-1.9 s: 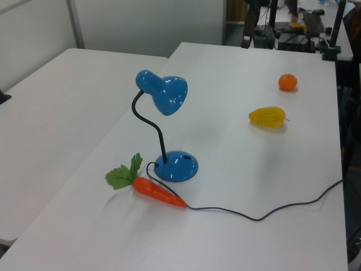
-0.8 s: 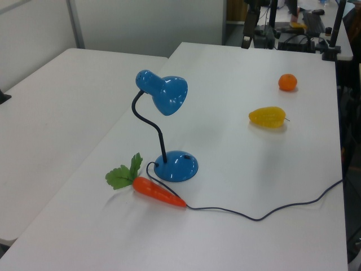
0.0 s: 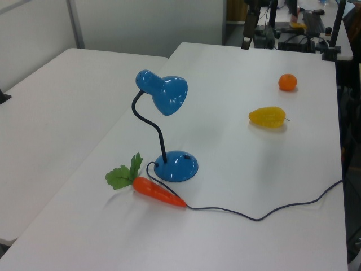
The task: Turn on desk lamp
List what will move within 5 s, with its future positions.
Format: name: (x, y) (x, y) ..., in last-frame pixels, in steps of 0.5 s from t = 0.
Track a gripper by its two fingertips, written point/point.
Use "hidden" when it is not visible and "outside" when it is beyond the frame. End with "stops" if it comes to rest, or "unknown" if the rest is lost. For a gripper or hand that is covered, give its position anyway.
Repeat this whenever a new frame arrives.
gripper: (248, 41)/(245, 49) (245, 50)/(245, 51) (245, 52)/(245, 52) (242, 60)/(242, 60) (240, 70)/(240, 70) (222, 88)/(222, 88) (208, 104)/(208, 104) (197, 120)/(197, 120) (194, 133)/(194, 133) (189, 143)/(189, 143) (187, 149)/(187, 150)

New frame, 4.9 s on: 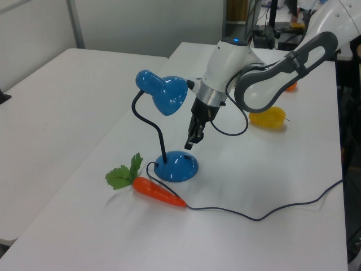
gripper: (187, 148)/(187, 148) (186, 153)/(186, 153) (185, 154)/(185, 154) (185, 154)/(185, 154) (183, 155)/(183, 155) (183, 155)/(183, 155) (190, 148)/(190, 149) (205, 125)/(205, 129) (227, 92)/(229, 105) (249, 73)/(245, 84) (259, 50)/(253, 60)

